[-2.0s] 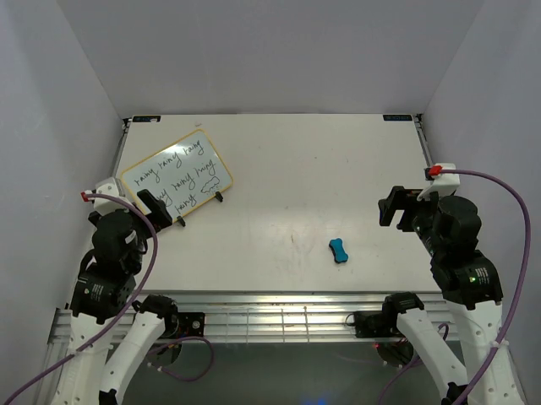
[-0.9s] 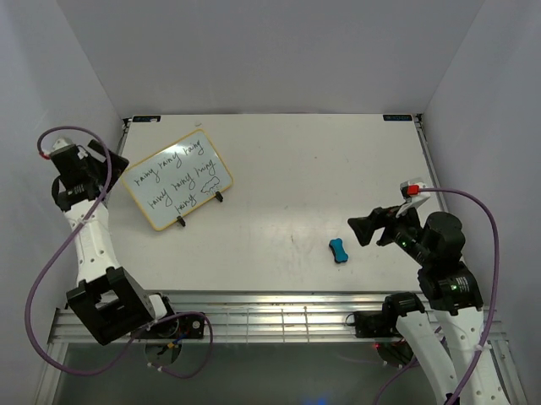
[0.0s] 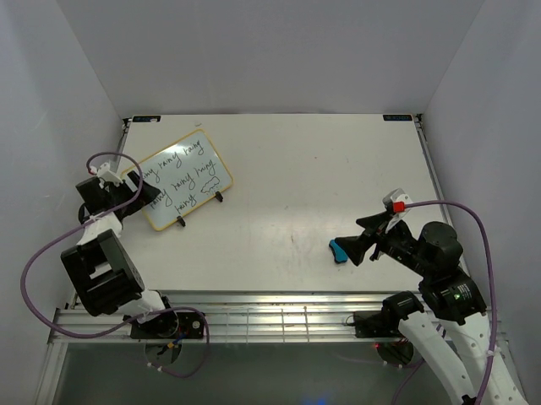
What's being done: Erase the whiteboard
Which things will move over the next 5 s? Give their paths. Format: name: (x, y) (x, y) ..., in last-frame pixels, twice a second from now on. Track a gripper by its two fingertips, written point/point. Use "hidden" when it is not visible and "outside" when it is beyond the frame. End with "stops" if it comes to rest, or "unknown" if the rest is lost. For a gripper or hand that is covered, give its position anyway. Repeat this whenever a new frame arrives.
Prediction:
yellow-framed whiteboard: (177, 180) (177, 180) (177, 180) (177, 180) (177, 180) (177, 180) (177, 180) (177, 180) (171, 175) (171, 163) (194, 128)
robot's left gripper: (139, 201)/(157, 190) (148, 202)/(159, 194) (143, 196)/(151, 188) (142, 191)/(147, 186) (144, 191)/(148, 187) (146, 193)/(149, 189) (148, 192)/(150, 191) (150, 192)/(150, 191) (144, 182)/(144, 182) (143, 160)/(144, 160) (162, 119)/(163, 119)

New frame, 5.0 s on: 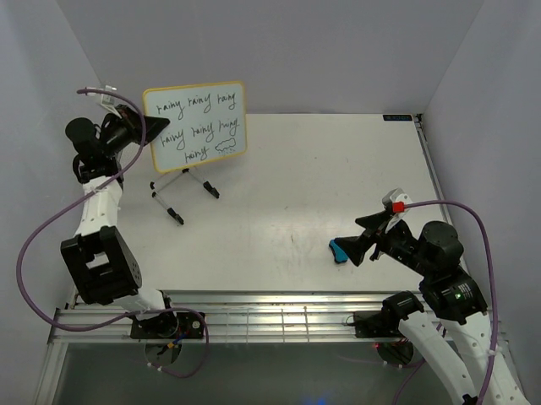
yellow-framed whiteboard: (195, 126) (237, 196) (242, 233) (245, 245) (247, 247) (247, 247) (247, 247) (248, 249) (249, 253) stops
blue bone-shaped eraser: (338, 251) (338, 251) (338, 251) (339, 251) (337, 246) (334, 237) (278, 227) (232, 215) (223, 218) (230, 224) (238, 229)
robot's left gripper: (166, 119)/(167, 119) (209, 182)/(209, 181) (216, 222)/(217, 222) (222, 227)/(222, 227) (222, 228)/(222, 228) (222, 227)/(222, 227) (222, 228)/(223, 228) (224, 229)/(224, 229) (224, 231)/(224, 231) stops
robot's right gripper: (335, 237)/(355, 219) (338, 222)/(363, 217) (328, 234)/(354, 233) (331, 252)/(350, 250) (337, 251)/(344, 249) (332, 239)/(339, 237) (275, 234)/(280, 230) (233, 219)/(237, 213) (222, 220)/(225, 213) (238, 233)/(241, 226) (242, 235)/(245, 229)

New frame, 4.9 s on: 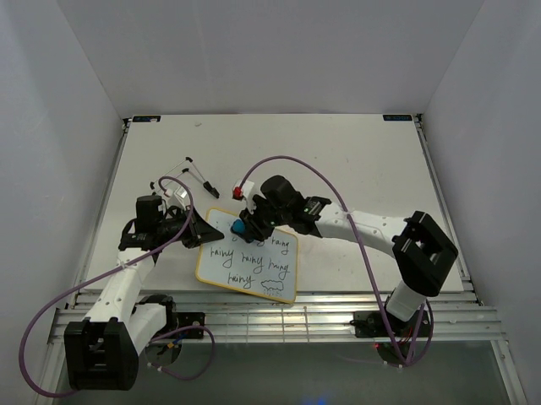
blue bone-shaped eraser: (242, 230) (223, 224) (252, 228) (235, 234) (229, 235) (229, 235) (226, 235) (226, 233) (219, 224) (223, 219) (259, 227)
robot's right gripper: (243, 235)/(246, 229) (218, 228)/(221, 222) (253, 232)/(258, 228) (227, 239)/(232, 235) (227, 240)/(232, 236) (227, 240)/(232, 236) (226, 239)/(230, 235) (226, 238)/(230, 234) (224, 234)/(227, 229) (211, 220)/(213, 214) (260, 234)/(264, 231)

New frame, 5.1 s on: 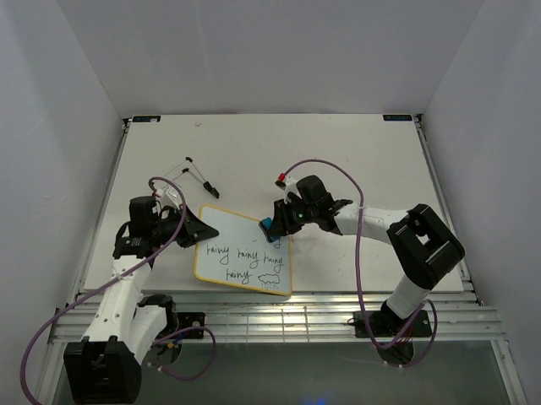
blue bone-shaped eraser: (269, 230) (248, 231) (253, 237) (281, 240) (272, 233) (267, 232) (261, 253) (229, 251) (216, 254) (216, 269) (233, 272)
robot's right gripper: (269, 236)/(274, 234) (245, 235)/(250, 233) (254, 242)/(259, 240) (284, 243)/(288, 242) (261, 232)/(266, 230) (269, 236)/(274, 234) (251, 257)/(256, 253) (199, 258)/(203, 253) (235, 246)/(240, 242) (217, 269)/(221, 264) (231, 277)/(236, 272)

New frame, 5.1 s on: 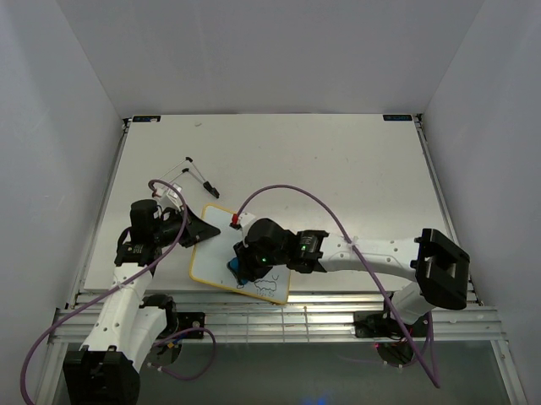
yellow-framed whiteboard: (242, 253) (241, 249) (240, 248) (239, 245) (239, 243) stops
blue bone-shaped eraser: (238, 271) (264, 263) (228, 272) (216, 273) (218, 266) (218, 255) (249, 260) (241, 262) (232, 266) (255, 270) (268, 265)
robot's left gripper: (218, 230)/(218, 230) (214, 228)/(214, 227) (214, 227)/(214, 227) (214, 225)/(214, 225) (213, 221)/(214, 221) (213, 222)/(213, 222) (212, 223)/(212, 223) stops
robot's right gripper: (239, 273)/(244, 269) (271, 263)/(276, 260) (217, 280)/(221, 274) (223, 277)/(228, 271) (218, 267)/(223, 261) (210, 253)/(215, 248) (251, 265)/(256, 261) (250, 265)/(256, 261) (228, 269)/(234, 265) (257, 276)/(263, 273) (265, 268)/(270, 267)

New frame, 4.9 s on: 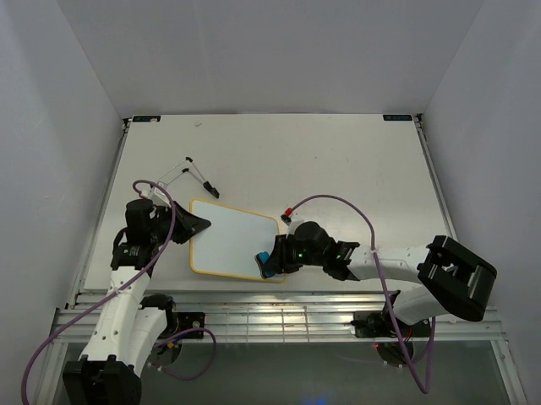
yellow-framed whiteboard: (236, 240) (236, 239) (236, 239) (236, 239) (236, 238) (236, 235) (239, 237) (242, 239) (241, 243) (239, 238) (242, 226)
blue bone-shaped eraser: (265, 265) (282, 262) (279, 260) (279, 255) (278, 258) (269, 264) (245, 248) (227, 234) (253, 233) (304, 230) (318, 232)
robot's left gripper: (208, 223)/(209, 223) (209, 221)/(209, 221) (209, 221)/(209, 221) (209, 220)/(209, 220) (209, 220)/(209, 220) (208, 218)/(209, 218) (210, 217)/(210, 217) (216, 221)/(216, 221) (216, 224)/(216, 224) (213, 220)/(213, 220) (215, 209)/(215, 209)
robot's right gripper: (265, 269)/(270, 268) (282, 265)/(288, 265) (272, 262)/(277, 260) (278, 256)/(284, 255) (269, 268)/(275, 265) (266, 267)/(271, 264) (283, 271)/(288, 269) (216, 235)/(221, 232) (256, 238)/(262, 236) (307, 224)/(312, 223) (326, 230)/(332, 230)

